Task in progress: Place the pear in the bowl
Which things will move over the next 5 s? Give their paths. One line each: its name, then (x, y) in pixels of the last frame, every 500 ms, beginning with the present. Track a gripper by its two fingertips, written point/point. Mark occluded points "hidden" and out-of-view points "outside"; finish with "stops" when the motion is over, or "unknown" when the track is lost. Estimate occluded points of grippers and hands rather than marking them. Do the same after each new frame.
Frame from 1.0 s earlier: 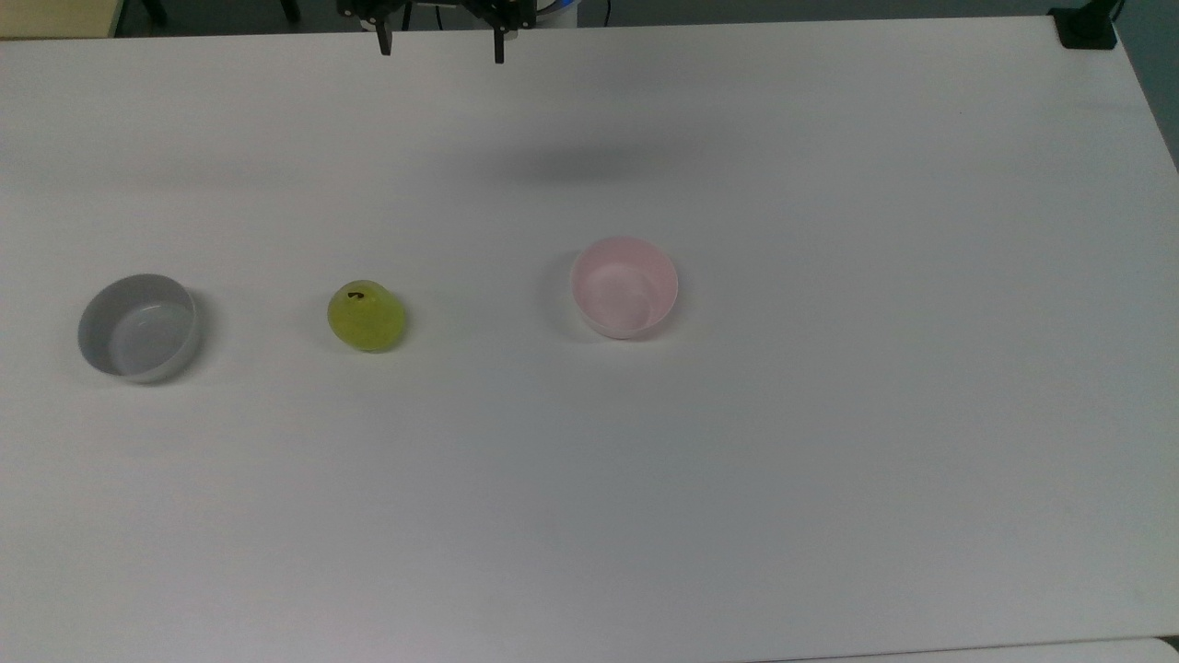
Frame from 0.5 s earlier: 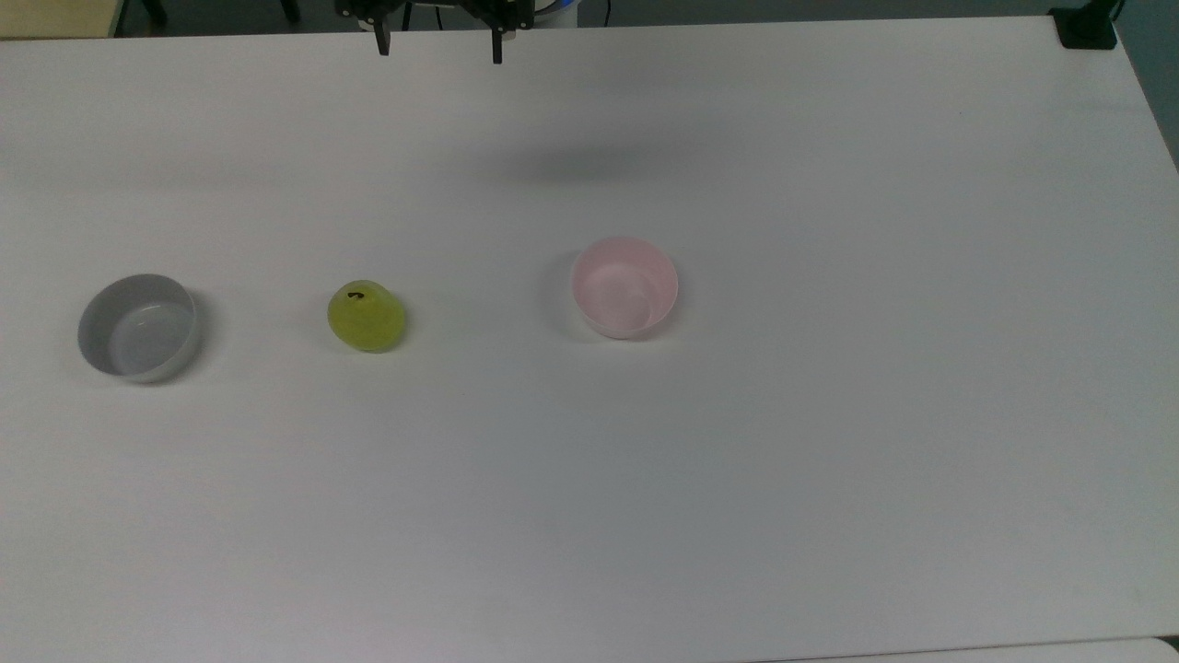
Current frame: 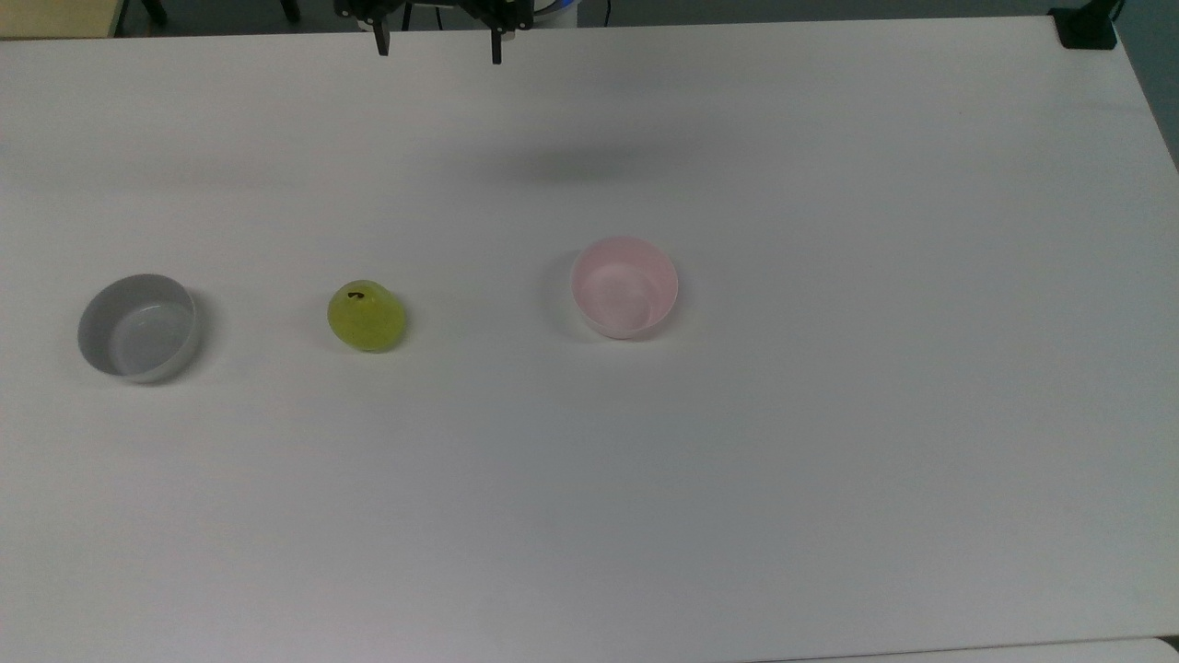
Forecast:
green pear: (367, 317) (367, 317) (367, 317) (367, 317) (367, 317) (368, 318) (348, 278) (326, 211) (406, 206) (539, 207) (646, 192)
gripper: (391, 50)/(492, 58) (356, 87)/(456, 91) (309, 184)/(405, 184) (320, 278)/(407, 275) (327, 323)/(409, 320) (330, 326)/(401, 323) (308, 284)/(384, 284) (278, 202)/(363, 205) (339, 202)/(424, 205) (489, 208)/(570, 208) (607, 193)/(684, 191)

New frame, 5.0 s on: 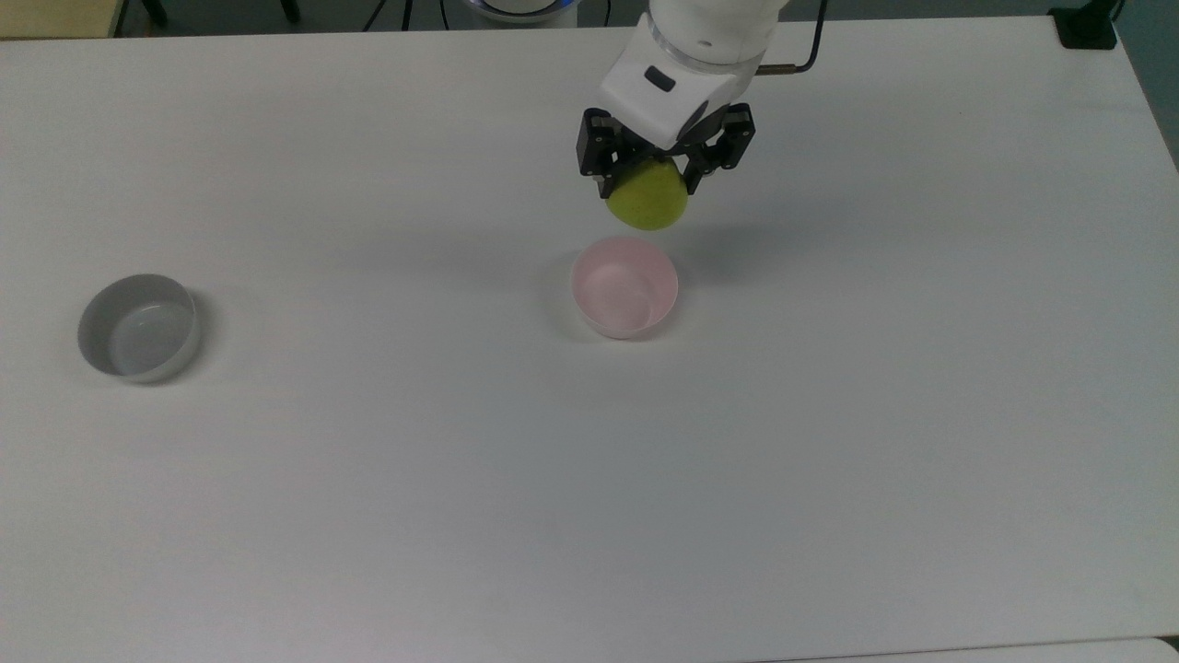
green pear: (647, 192) (643, 217) (634, 250) (624, 269) (616, 282) (619, 286) stops
gripper: (606, 193)/(683, 191) (608, 220)/(680, 217) (599, 257)/(669, 253) (590, 277)/(659, 274) (584, 292)/(652, 289) (587, 292)/(654, 290) (582, 289)/(661, 288) (574, 266)/(656, 267) (495, 171)/(588, 177) (393, 58)/(494, 58) (382, 46)/(484, 47)

